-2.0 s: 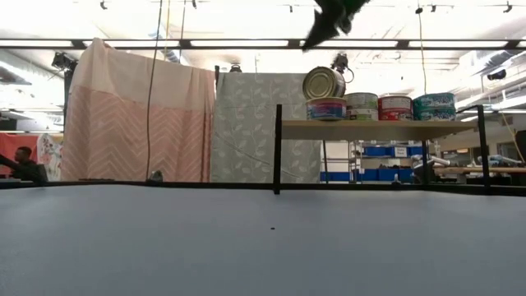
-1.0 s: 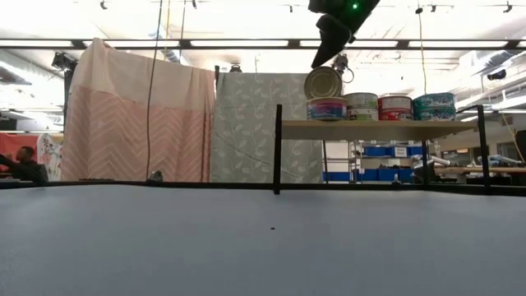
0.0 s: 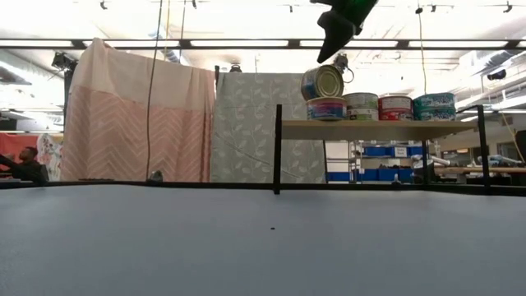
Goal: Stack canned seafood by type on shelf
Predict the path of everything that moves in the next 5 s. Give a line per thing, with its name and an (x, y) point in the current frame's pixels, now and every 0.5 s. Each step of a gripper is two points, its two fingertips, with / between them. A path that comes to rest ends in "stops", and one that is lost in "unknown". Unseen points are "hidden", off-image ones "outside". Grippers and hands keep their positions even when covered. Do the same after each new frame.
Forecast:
robot's left gripper: outside outside outside outside outside outside (275, 29)/(255, 48) outside outside outside (306, 14)/outside
robot's right gripper: (319, 61)/(319, 61) (327, 64)/(327, 64) (334, 67)/(335, 67) (333, 60)/(333, 60) (328, 3)/(331, 10) outside outside (354, 18)/(349, 33) (328, 8)/(321, 17) (333, 30)/(338, 30) outside

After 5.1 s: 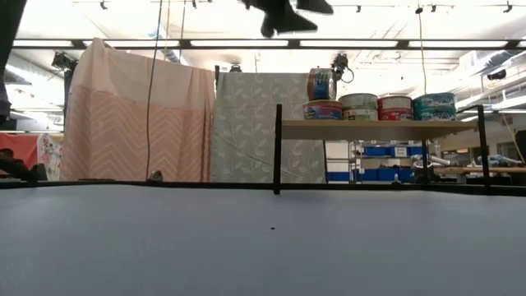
robot's left gripper: (315, 23)/(330, 6) (310, 56)/(326, 42) (313, 61)/(330, 43) (318, 80)/(336, 62) (315, 84)/(335, 67) (316, 83)/(330, 72) (321, 73)/(333, 64) (314, 70)/(323, 69) (315, 66)/(323, 70) (322, 76)/(329, 82) (319, 79)/(325, 87)

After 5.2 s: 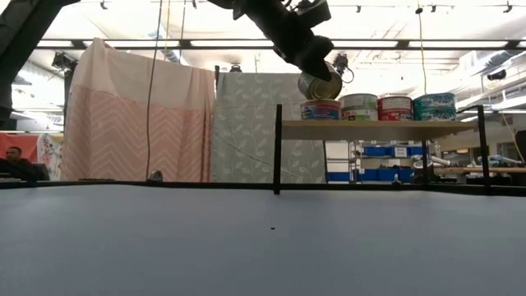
robot's left gripper: (321, 78)/(330, 83) (319, 83)/(326, 89) (317, 84)/(320, 94) (318, 92)/(319, 104) (315, 92)/(316, 108) (319, 83)/(323, 100) (317, 70)/(323, 86) (326, 24)/(337, 40) outside outside outside

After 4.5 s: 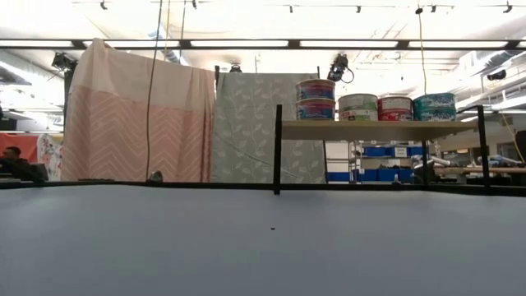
robot's left gripper: outside outside (119, 14)/(119, 14) (116, 34)/(116, 34) outside (117, 17)/(117, 17) (120, 81)/(120, 81) (120, 80)/(120, 80) (122, 78)/(122, 78) (107, 33)/(107, 33) outside
robot's right gripper: outside outside outside outside outside outside (434, 7)/(434, 7) (430, 28)/(430, 29) (406, 60)/(406, 60) (406, 51)/(406, 51) (406, 49)/(406, 49)

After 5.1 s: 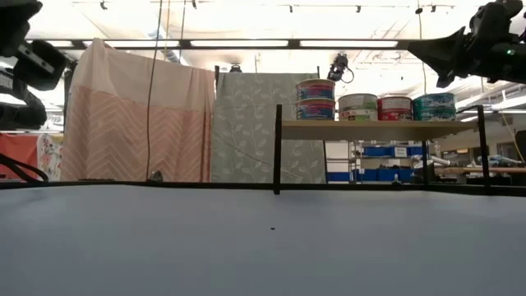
robot's left gripper: outside outside outside (36, 30)/(36, 29) outside outside outside outside outside (126, 28)/(125, 28) (121, 31)/(120, 31)
robot's right gripper: (406, 48)/(406, 48) (418, 33)/(418, 33) outside (468, 24)/(467, 24) (463, 46)/(462, 47) (473, 46)/(472, 47) (493, 27)/(492, 28) (493, 19)/(492, 20) (486, 24)/(485, 24) (486, 27)/(485, 28) (455, 58)/(454, 58)

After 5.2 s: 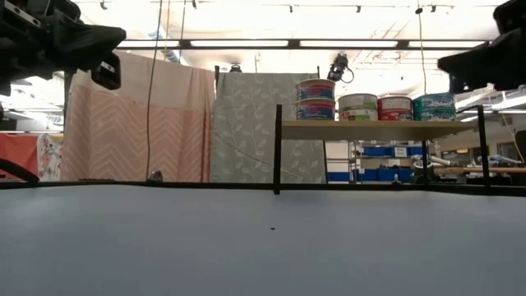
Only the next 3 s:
robot's left gripper: (121, 32)/(120, 31) (126, 34)/(126, 33) (139, 54)/(138, 53) stops
robot's right gripper: (440, 66)/(440, 66) (424, 82)/(424, 82) (411, 97)/(411, 98) stops

